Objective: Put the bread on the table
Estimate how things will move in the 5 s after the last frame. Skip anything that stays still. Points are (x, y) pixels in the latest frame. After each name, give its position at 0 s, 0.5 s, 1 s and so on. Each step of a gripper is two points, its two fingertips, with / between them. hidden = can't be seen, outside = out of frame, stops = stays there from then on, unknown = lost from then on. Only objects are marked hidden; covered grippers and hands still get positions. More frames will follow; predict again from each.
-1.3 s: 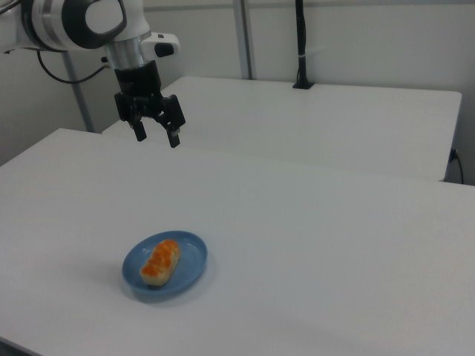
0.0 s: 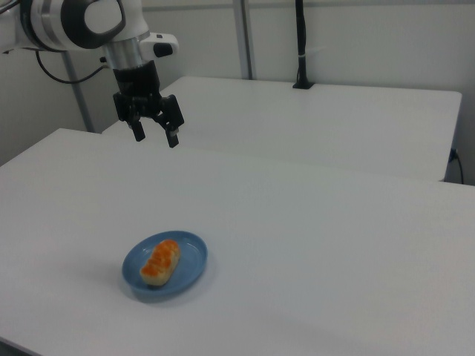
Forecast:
golden bread loaf: (160, 263) (160, 263) (160, 263) (160, 263) (160, 263) (160, 261) (160, 254) (106, 228) (71, 239) (68, 244) (69, 246)
gripper: (174, 145)/(143, 140) (171, 141)/(141, 136) (172, 151)/(140, 146) (168, 190)/(136, 185) (175, 233)/(141, 232) (173, 259)/(147, 260) (166, 255)/(156, 256) (114, 224)/(104, 224) (70, 237)/(61, 236) (77, 240)/(53, 238) (111, 168)/(81, 165)

